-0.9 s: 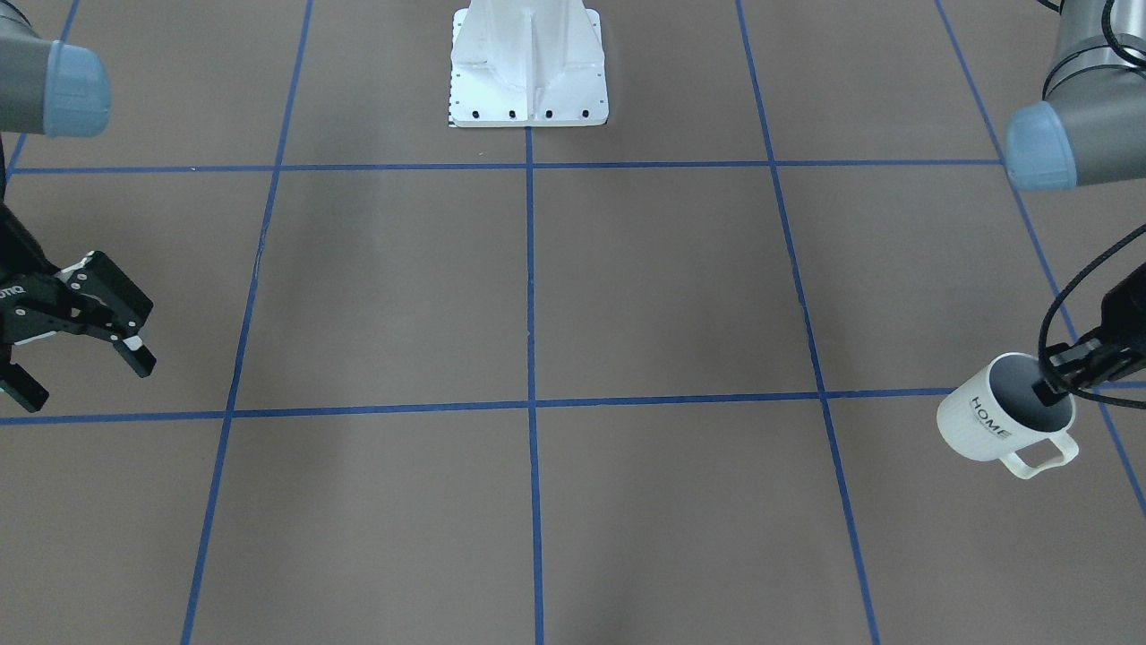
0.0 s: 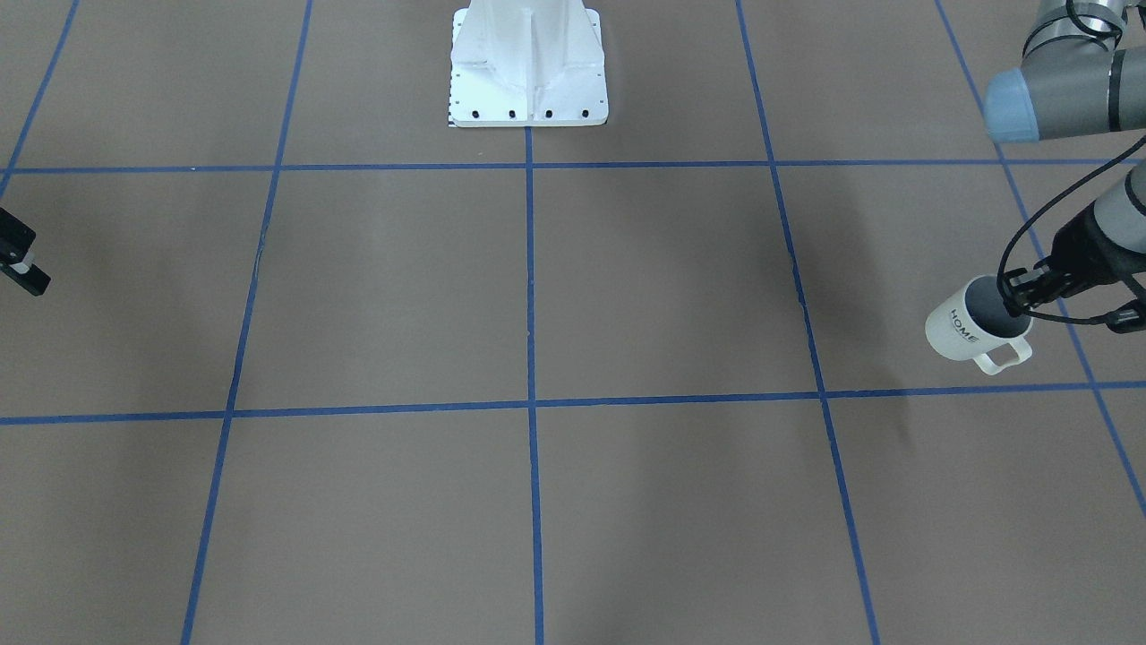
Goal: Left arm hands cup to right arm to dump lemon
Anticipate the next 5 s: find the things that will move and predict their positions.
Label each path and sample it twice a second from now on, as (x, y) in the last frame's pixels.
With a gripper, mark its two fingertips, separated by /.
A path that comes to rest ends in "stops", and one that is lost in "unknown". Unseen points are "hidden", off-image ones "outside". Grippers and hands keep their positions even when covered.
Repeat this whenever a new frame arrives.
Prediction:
white HOME mug: (978, 324) (959, 307) (940, 289) (924, 274) stops
robot's left gripper: (1011, 310)/(1008, 310) (967, 277)/(964, 278) (960, 267)/(958, 267) (971, 259)/(941, 265) (1006, 253)/(942, 256) (1100, 274)/(1026, 270) outside outside outside outside outside
robot's right gripper: (43, 289)/outside (34, 268)/outside (35, 265)/outside (18, 268)/outside (10, 263)/outside outside outside outside outside outside outside

